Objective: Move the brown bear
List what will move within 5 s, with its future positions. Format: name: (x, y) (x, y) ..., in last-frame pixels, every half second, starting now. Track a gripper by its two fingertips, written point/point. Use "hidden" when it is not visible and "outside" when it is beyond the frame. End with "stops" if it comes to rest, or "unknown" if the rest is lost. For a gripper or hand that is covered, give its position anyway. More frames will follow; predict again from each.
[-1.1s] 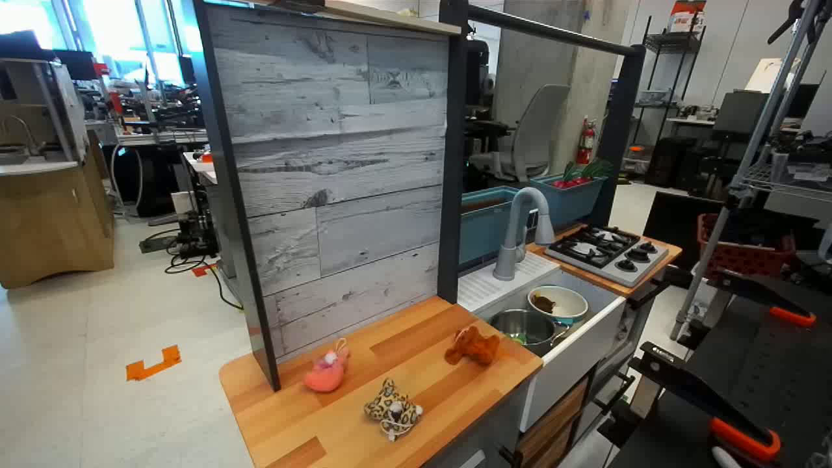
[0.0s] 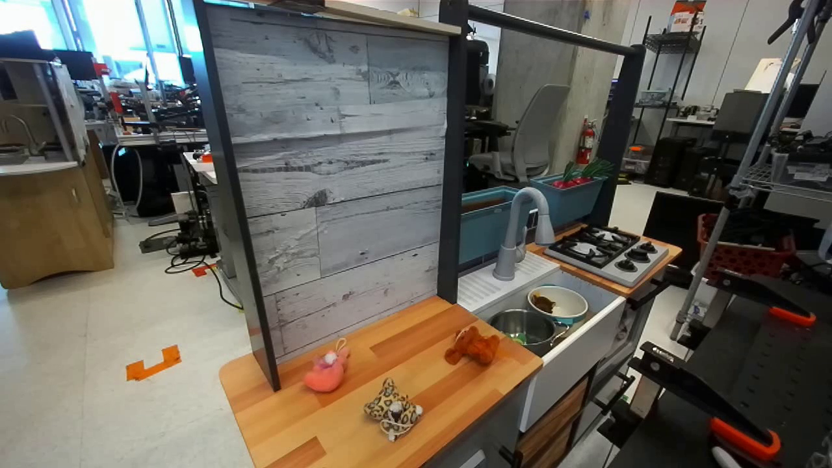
brown plush bear: (473, 346) (473, 346) (473, 346) (473, 346) (473, 346) (473, 346) (473, 346) (473, 344) (470, 338) (446, 335) (422, 333)
gripper: outside (702, 24)/outside (636, 156)/(615, 162) (585, 224)/(561, 245) (550, 271)/(523, 295) (514, 296)/(486, 323) (501, 316)/(475, 346) (491, 337)/(472, 363) (481, 345)/(475, 353) (445, 328)/(443, 331) (420, 332)/(417, 336)

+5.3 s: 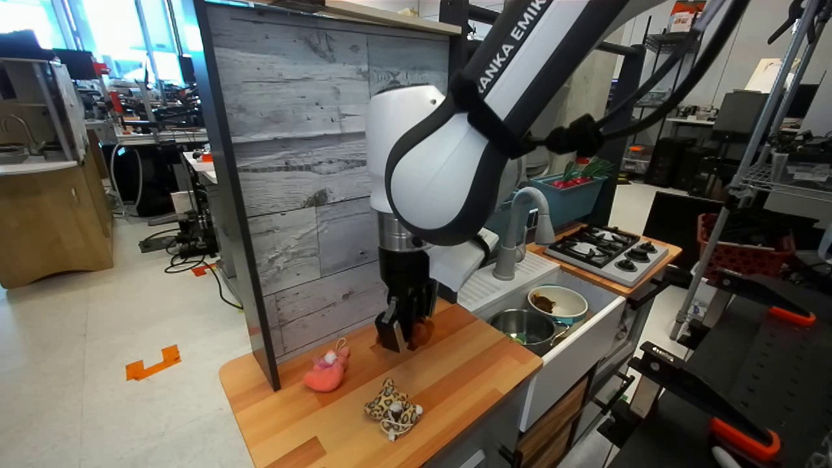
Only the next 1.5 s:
brown plush bear: (410, 331) (415, 348) (419, 361) (419, 365)
gripper: (413, 347)/(410, 351) (424, 371)/(421, 375) (429, 363)/(417, 382) (427, 341)/(401, 379)

